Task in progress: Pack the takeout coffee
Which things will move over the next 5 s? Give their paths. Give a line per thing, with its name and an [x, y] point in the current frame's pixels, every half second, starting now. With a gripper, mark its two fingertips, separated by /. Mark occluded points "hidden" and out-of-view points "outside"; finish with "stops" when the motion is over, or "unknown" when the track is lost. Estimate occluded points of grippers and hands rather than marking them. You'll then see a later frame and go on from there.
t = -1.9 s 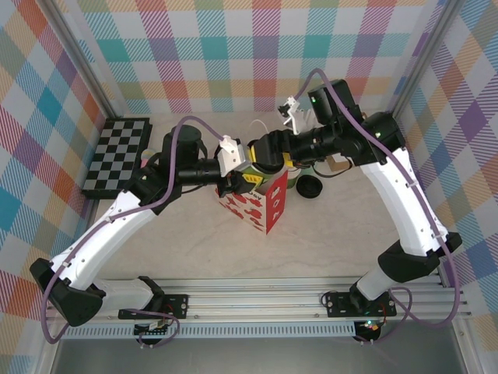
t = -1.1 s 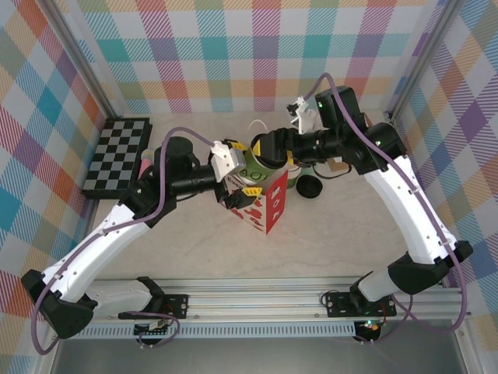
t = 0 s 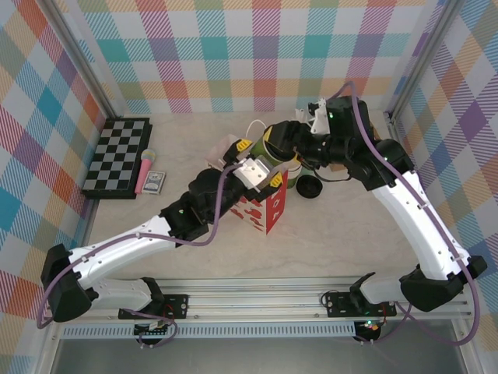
green coffee cup with black lid: [270, 148] [266, 152] [261, 156] [261, 157] [263, 160] [265, 162] [265, 163] [266, 165] [267, 167] [270, 164] [266, 163]
robot's left gripper: [252, 143]/[277, 170] [232, 146]/[253, 174] [252, 157]/[263, 182] [253, 160]/[261, 180] [253, 162]/[260, 182] [253, 162]/[260, 181] [253, 162]/[260, 182] [253, 164]/[259, 184] [253, 165]/[259, 185] [250, 163]/[259, 192] [184, 130]/[213, 137]
robot's right gripper: [268, 138]/[285, 149] [266, 143]/[282, 148] [260, 149]/[274, 152] [260, 150]/[276, 154] [254, 150]/[278, 153] [255, 156]/[280, 158] [253, 159]/[277, 162] [255, 162]/[277, 165] [256, 163]/[281, 166] [260, 164]/[282, 165] [266, 157]/[290, 149]

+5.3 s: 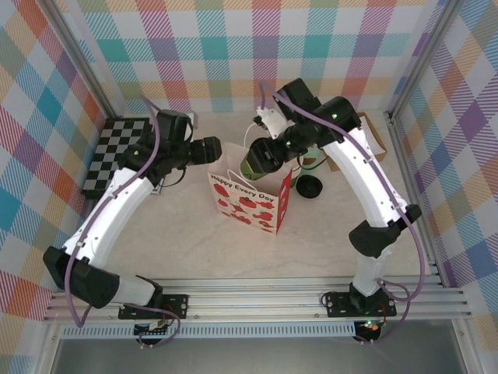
green coffee cup with black lid: [257, 164] [255, 177] [257, 182] [262, 184] [260, 197] [260, 202] hidden hidden hidden hidden hidden
paper bag with red print: [251, 189] [250, 190] [251, 190] [252, 190] [252, 192] [252, 197] [253, 202] [251, 202] [251, 199] stops
robot's left gripper: [193, 150]/[216, 147] [209, 162]/[219, 160] [218, 159]/[218, 159] [221, 160]/[222, 160] [226, 152]/[226, 152] [225, 156]/[225, 156] [227, 161]/[227, 161] stops
robot's right gripper: [253, 165]/[274, 154] [249, 179]/[267, 164] [248, 188]/[266, 173] [252, 186]/[271, 173] [252, 197]/[269, 183] [249, 214]/[265, 199] [254, 218]/[270, 203] [257, 223]/[273, 208] [257, 221]/[273, 205] stops

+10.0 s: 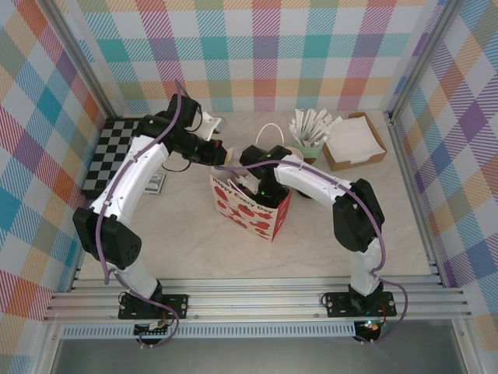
robot's left gripper: [227, 161]/[227, 161] [228, 156]/[229, 157] [228, 157]/[228, 157] [225, 158]/[226, 158] [222, 160]/[222, 160] [209, 168]/[209, 167] [213, 168]/[213, 168] [207, 173]/[214, 167] [197, 175]/[223, 161] [195, 172]/[222, 161] [198, 174]/[226, 166]
robot's right gripper: [256, 218]/[270, 204] [253, 212]/[270, 198] [250, 209]/[270, 192] [244, 194]/[264, 176] [239, 163]/[265, 147] [301, 129]/[332, 132] [332, 134]/[353, 140] [328, 121]/[342, 126] [332, 120]/[339, 122] [337, 118]/[338, 118] [346, 108]/[346, 108]

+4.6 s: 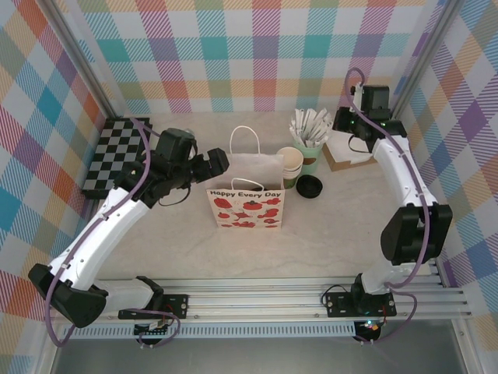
white wrapped straw: [321, 136] [326, 130] [303, 153] [258, 175] [265, 162] [253, 170] [241, 178] hidden hidden hidden hidden
robot's left gripper: [195, 172]/[222, 161] [197, 174]/[225, 165] [188, 169]/[216, 160] [187, 175]/[214, 163] [189, 174]/[216, 162] [191, 173]/[217, 161] [194, 176]/[219, 163] [191, 174]/[218, 164] [186, 167]/[214, 160] stops
robot's right gripper: [339, 117]/[339, 117] [347, 109]/[348, 109] [346, 130]/[346, 130] [268, 158]/[268, 158] [290, 133]/[290, 133] [258, 146]/[259, 145] [248, 158]/[264, 150] [333, 126]/[358, 135] [357, 149]/[368, 166] [360, 150]/[368, 162] [361, 147]/[367, 157]

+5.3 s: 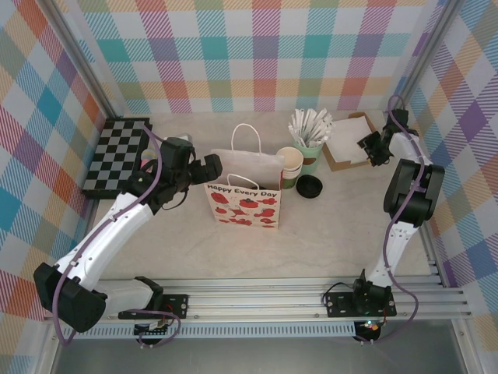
white paper napkin: [352, 140] [352, 140] [352, 140] [352, 140] [337, 129] [322, 118] [306, 111] [285, 123] [265, 135] [254, 148] [246, 162]
robot's left gripper: [186, 170]/[214, 163] [186, 170]/[215, 163] [186, 170]/[215, 163] [187, 170]/[215, 163] [184, 166]/[213, 160] [212, 146]/[236, 158] [268, 109]/[289, 135] [285, 112]/[285, 112] [231, 134]/[232, 135] [225, 146]/[226, 147] [220, 147]/[226, 161]
robot's right gripper: [360, 147]/[367, 158] [359, 154]/[366, 165] [359, 150]/[365, 159] [362, 153]/[364, 155] [371, 131]/[371, 131] [352, 97]/[352, 97] [307, 93]/[307, 93] [293, 101]/[306, 97] [295, 137]/[313, 112] [264, 144]/[265, 134] [249, 164]/[249, 164]

